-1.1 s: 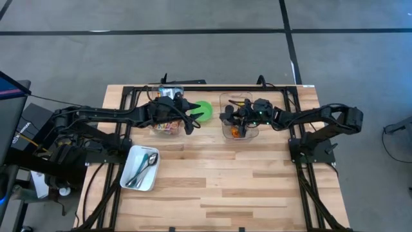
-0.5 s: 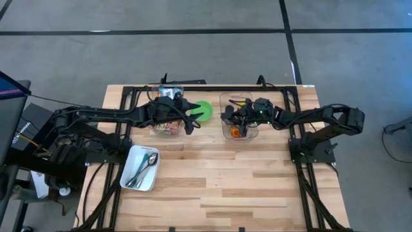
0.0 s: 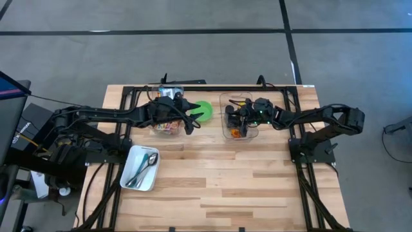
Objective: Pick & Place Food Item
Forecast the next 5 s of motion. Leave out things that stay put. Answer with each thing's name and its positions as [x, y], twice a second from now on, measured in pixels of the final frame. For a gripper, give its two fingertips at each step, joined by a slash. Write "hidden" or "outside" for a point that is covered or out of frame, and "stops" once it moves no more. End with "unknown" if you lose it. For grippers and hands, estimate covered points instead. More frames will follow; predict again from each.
robot's left gripper: [201, 106]/[203, 113] [201, 106]/[203, 113] [201, 106]/[203, 113] [200, 104]/[203, 110] [187, 96]/[187, 96] [174, 93]/[174, 94] [160, 95]/[161, 96] [150, 97]/[150, 98] [139, 97]/[139, 98] [128, 99]/[128, 100] [124, 102]/[125, 103]
robot's right gripper: [228, 120]/[229, 114] [227, 119]/[228, 112] [229, 113]/[230, 110] [238, 109]/[238, 109] [239, 112]/[239, 111] [241, 110]/[241, 109] [251, 109]/[251, 108] [262, 108]/[262, 108] [271, 110]/[271, 109] [282, 111]/[282, 110] [284, 112]/[284, 111]

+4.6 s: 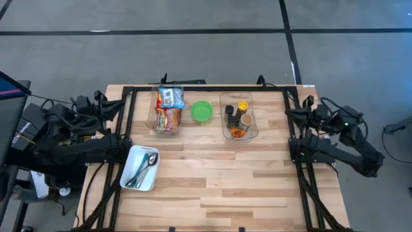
robot's left gripper: [126, 100]/[126, 101] [125, 102]/[125, 103] [140, 104]/[140, 104] [150, 110]/[151, 111] [156, 114]/[156, 115] [162, 119]/[162, 119] [164, 121]/[165, 122] stops
robot's right gripper: [284, 111]/[284, 111] [284, 112]/[284, 111] [285, 106]/[286, 106] [272, 111]/[272, 111] [263, 117]/[263, 117] [260, 120]/[260, 120] stops

